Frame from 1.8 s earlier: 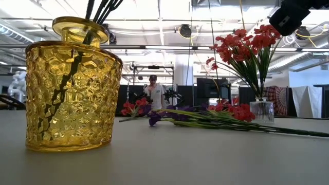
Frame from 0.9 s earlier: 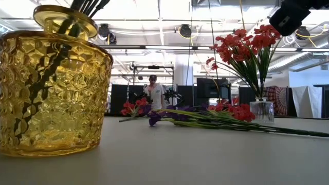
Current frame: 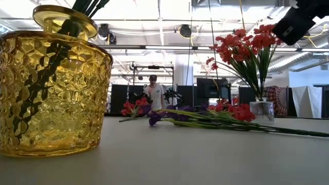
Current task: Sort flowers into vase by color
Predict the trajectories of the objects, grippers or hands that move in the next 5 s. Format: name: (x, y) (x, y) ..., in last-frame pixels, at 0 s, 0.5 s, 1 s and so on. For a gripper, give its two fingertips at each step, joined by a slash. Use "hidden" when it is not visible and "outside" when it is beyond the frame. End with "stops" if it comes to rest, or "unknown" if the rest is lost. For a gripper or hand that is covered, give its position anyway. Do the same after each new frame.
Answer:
robot's right gripper: (307, 3)/(290, 20) (281, 31)/(270, 44) (264, 49)/(254, 61) (249, 86)/(245, 92) (237, 101)/(235, 105) (238, 116)/(237, 118) (232, 109)/(233, 115) (242, 115)/(243, 120) (252, 115)/(252, 120) (262, 126)/(262, 130) (263, 132)/(262, 135)

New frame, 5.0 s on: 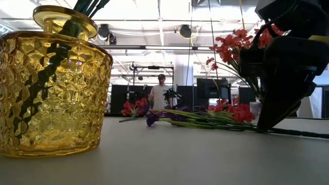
purple flower bunch: (212, 121) (200, 120) (195, 93) (206, 68) (227, 45) (248, 22) hidden hidden hidden (246, 6) (246, 4)
robot's right gripper: (263, 132)/(262, 135) (263, 134)/(263, 134) (248, 99)/(248, 99) (230, 64)/(230, 64) (226, 22)/(226, 22) outside outside outside outside outside outside

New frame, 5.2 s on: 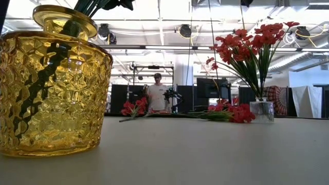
purple flower bunch: (246, 3) (242, 5) (239, 7) (237, 9) hidden hidden (67, 4) (65, 4) (65, 7) (66, 11) (72, 19)
robot's right gripper: outside outside outside outside outside outside outside outside/(250, 1) outside/(253, 10) stops

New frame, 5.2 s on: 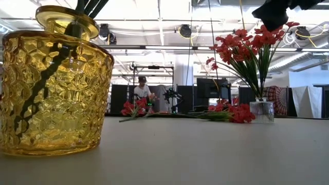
purple flower bunch: (78, 25) (75, 36) (59, 44) (59, 59) (66, 57) (68, 57) (70, 57) stops
robot's right gripper: outside/(254, 14) outside/(254, 14) outside/(260, 12) outside/(275, 3) outside/(275, 3) outside/(275, 3) outside/(275, 4) outside/(275, 4) outside/(275, 4) outside/(274, 11) (301, 10)/(272, 28)

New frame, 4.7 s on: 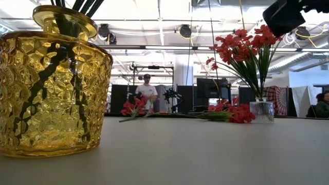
red flower bunch: (134, 110) (134, 110) (134, 110) (134, 110) (134, 110) (134, 110) (134, 110) (134, 110) (137, 111) (144, 105) (148, 77)
robot's left gripper: outside outside (124, 35)/(132, 32) (129, 79)/(138, 77) (129, 102)/(138, 101) (130, 108)/(139, 108) (130, 110)/(139, 110) (129, 116)/(138, 116) (132, 118)/(136, 118) (136, 117)/(136, 117) (143, 83)/(143, 83)
robot's right gripper: outside/(273, 19) (301, 10)/(272, 28) (302, 8)/(273, 26) (313, 3)/(280, 23) outside/(291, 17) outside/(292, 17) outside/(291, 17) outside/(291, 18) outside/(292, 18) outside/(292, 19) outside/(293, 23)

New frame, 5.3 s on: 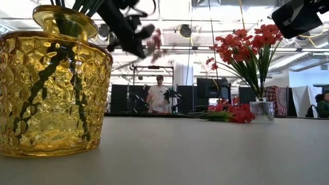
red flower bunch: (150, 50) (152, 22) (159, 13) (179, 20) (184, 18) (186, 14) (197, 15) (202, 15) (202, 15) hidden hidden
robot's left gripper: (144, 58)/(145, 58) (158, 5)/(159, 5) outside outside outside outside outside outside outside outside outside
robot's right gripper: outside/(293, 24) outside/(293, 24) outside/(270, 10) outside outside outside outside outside outside outside outside

